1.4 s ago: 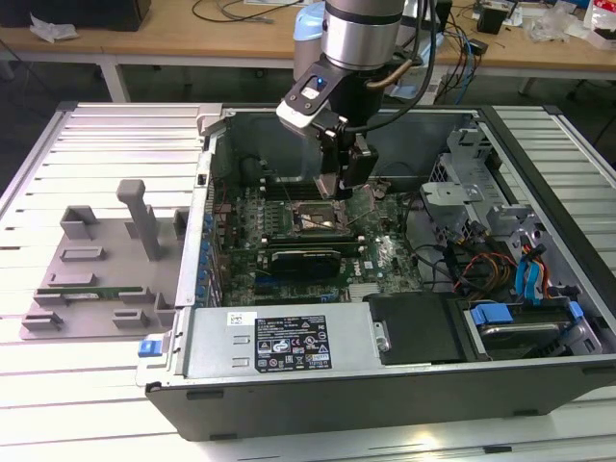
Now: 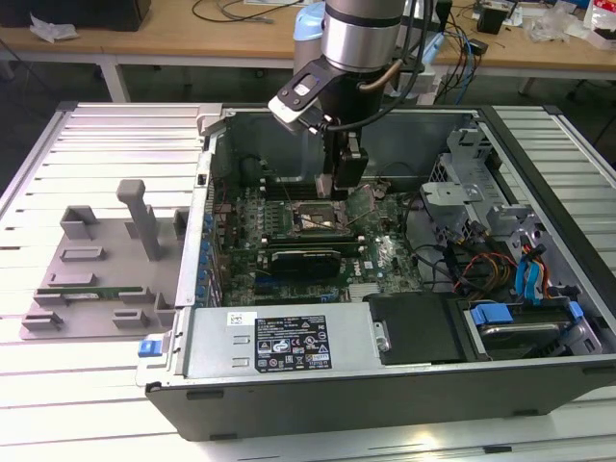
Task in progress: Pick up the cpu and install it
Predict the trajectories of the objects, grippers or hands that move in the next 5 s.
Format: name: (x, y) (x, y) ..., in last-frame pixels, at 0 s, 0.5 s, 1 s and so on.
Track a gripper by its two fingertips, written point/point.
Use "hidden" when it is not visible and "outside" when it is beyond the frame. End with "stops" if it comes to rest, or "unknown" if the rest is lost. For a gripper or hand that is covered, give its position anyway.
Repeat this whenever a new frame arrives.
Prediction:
square silver CPU chip: (332, 186) (332, 187) (331, 188) (331, 189) (330, 190) (330, 192) (330, 193) (329, 195) stops
gripper: (337, 198)/(331, 177) (336, 198)/(331, 177) (336, 200)/(330, 179) (336, 202)/(330, 181) (335, 203)/(330, 182) (335, 204)/(330, 183) (335, 205)/(329, 184) (335, 207)/(329, 186) stops

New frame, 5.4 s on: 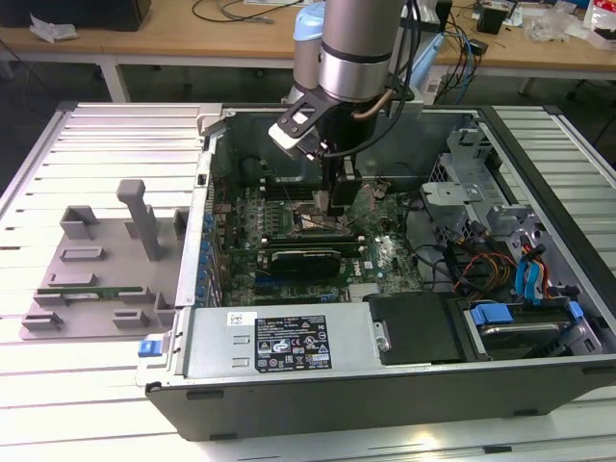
square silver CPU chip: (328, 201) (326, 200) (322, 199) (321, 203) (319, 207) (318, 211) stops
gripper: (334, 213)/(328, 192) (332, 211)/(326, 190) (327, 210)/(322, 190) (323, 215)/(319, 195) (321, 220)/(318, 201) (319, 224)/(316, 204) (319, 227)/(315, 207) stops

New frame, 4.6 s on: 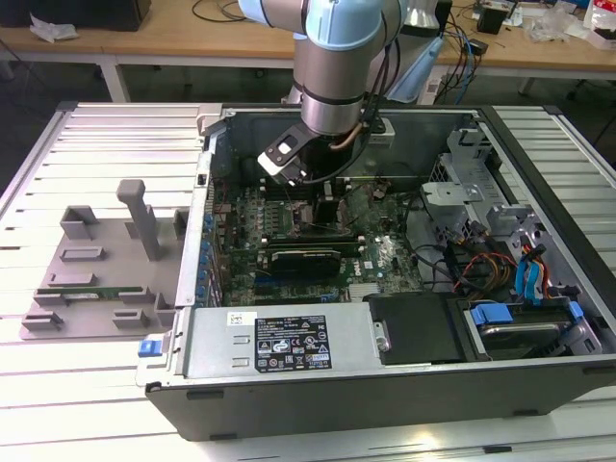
gripper: (318, 229)/(314, 207) (319, 230)/(314, 207) (319, 230)/(314, 207) (319, 229)/(314, 206) (320, 226)/(315, 203) (318, 220)/(316, 209) (315, 215)/(315, 215) (315, 215)/(315, 215) (318, 215)/(317, 215) (320, 216)/(320, 215) (321, 209)/(321, 209)

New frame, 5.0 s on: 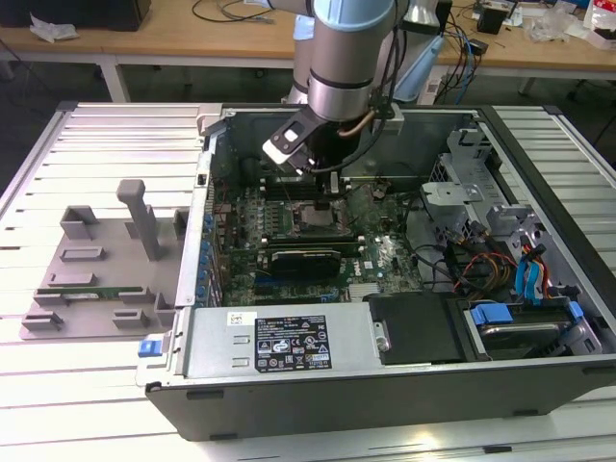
gripper: (321, 209)/(321, 209) (322, 197)/(322, 197) (323, 187)/(323, 186) (324, 179)/(324, 179) (324, 179)/(324, 179) (324, 179)/(324, 179) (327, 179)/(326, 179) (333, 179)/(333, 179) (342, 179)/(342, 179) (353, 179)/(353, 178) (361, 179)/(361, 178)

